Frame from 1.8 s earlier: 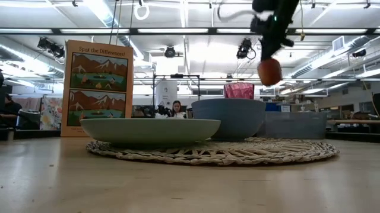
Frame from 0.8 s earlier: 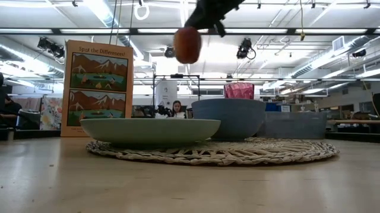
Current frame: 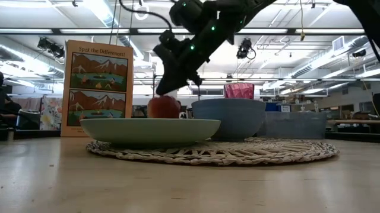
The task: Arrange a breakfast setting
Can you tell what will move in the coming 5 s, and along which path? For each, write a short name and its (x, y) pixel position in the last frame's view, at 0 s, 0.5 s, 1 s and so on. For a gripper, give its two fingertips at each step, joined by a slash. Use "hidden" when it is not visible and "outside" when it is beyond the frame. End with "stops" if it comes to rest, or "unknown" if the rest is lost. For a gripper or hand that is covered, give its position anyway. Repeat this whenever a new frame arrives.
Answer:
red apple: (164, 113) (162, 118) (163, 119) (162, 119) stops
robot's right gripper: (157, 93)/(157, 93) (156, 98)/(158, 99) (155, 103)/(159, 104) (150, 86)/(157, 89) (158, 56)/(165, 60) (187, 49)/(197, 56) (209, 78)/(220, 87) (202, 92)/(208, 103) (199, 93)/(201, 100) (199, 95)/(199, 96) (198, 90)/(198, 90)

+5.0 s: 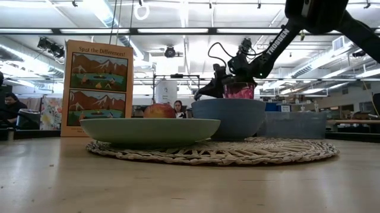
metal spoon: (197, 110) (198, 92) (202, 55) (207, 16) hidden (319, 68) (343, 121) (324, 135) (324, 140) (319, 140) (309, 140)
robot's right gripper: (198, 90)/(198, 90) (199, 74)/(199, 74) (207, 37)/(207, 37) outside (269, 7)/(269, 7) (299, 77)/(299, 77) (297, 109)/(297, 109) (285, 120)/(286, 121) (279, 132)/(280, 133) (273, 130)/(281, 133) (269, 115)/(278, 119)

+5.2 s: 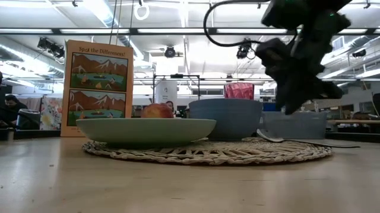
red apple: (157, 120) (151, 121) (145, 121) (140, 122) (147, 124) stops
metal spoon: (305, 141) (301, 140) (297, 138) (291, 138) stops
robot's left gripper: outside outside outside outside outside (115, 14)/(113, 2) (135, 67)/(131, 62) (126, 107)/(123, 106) (128, 119)/(127, 120) (126, 126)/(123, 128) (134, 123)/(131, 125)
robot's right gripper: (276, 112)/(284, 117) (286, 143)/(293, 145) (285, 146)/(286, 146) (284, 144)/(285, 144) (280, 142)/(284, 143) (265, 115)/(278, 121) (254, 29)/(259, 40) outside/(270, 2) outside/(267, 8) (258, 1)/(261, 13) outside/(261, 12)

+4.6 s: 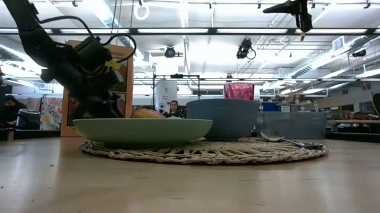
red apple: (147, 124) (147, 123) (148, 123) (162, 103) (160, 102) (157, 110) (160, 117) stops
robot's left gripper: (129, 126)/(126, 128) (133, 123)/(131, 125) (132, 125)/(131, 126) (151, 96)/(151, 96) (148, 80)/(148, 81) (155, 93)/(154, 93) (155, 101)/(155, 101) (156, 101)/(155, 101) (157, 101)/(155, 101) (159, 100)/(157, 101) (159, 94)/(155, 96)

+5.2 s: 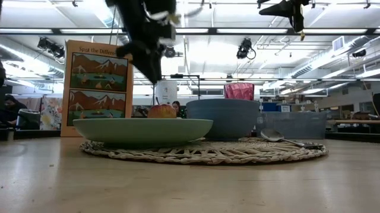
orange cereal box: (97, 89) (97, 89) (97, 89) (97, 89) (97, 89) (97, 89) (97, 89) (100, 82) (108, 64) (121, 42) (130, 28)
robot's left gripper: (160, 81)/(155, 83) (149, 12)/(153, 5) outside (112, 28)/(118, 26) (116, 50)/(121, 49) (101, 54)/(104, 53) (101, 57)/(101, 56) (101, 63)/(100, 63) (103, 43)/(103, 43) (115, 10)/(115, 10) outside
robot's right gripper: (255, 4)/(257, 14) outside/(253, 5) outside outside outside outside outside outside outside outside/(193, 15) (171, 19)/(179, 33)

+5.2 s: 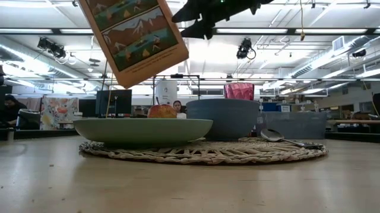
orange cereal box: (133, 25) (135, 23) (144, 15) (149, 9) (152, 9) (166, 1) hidden hidden hidden hidden hidden
robot's right gripper: (170, 19)/(178, 34) (170, 26)/(176, 40) (171, 27)/(177, 41) (171, 27)/(176, 41) (172, 28)/(176, 40) outside/(186, 14) outside outside outside outside outside

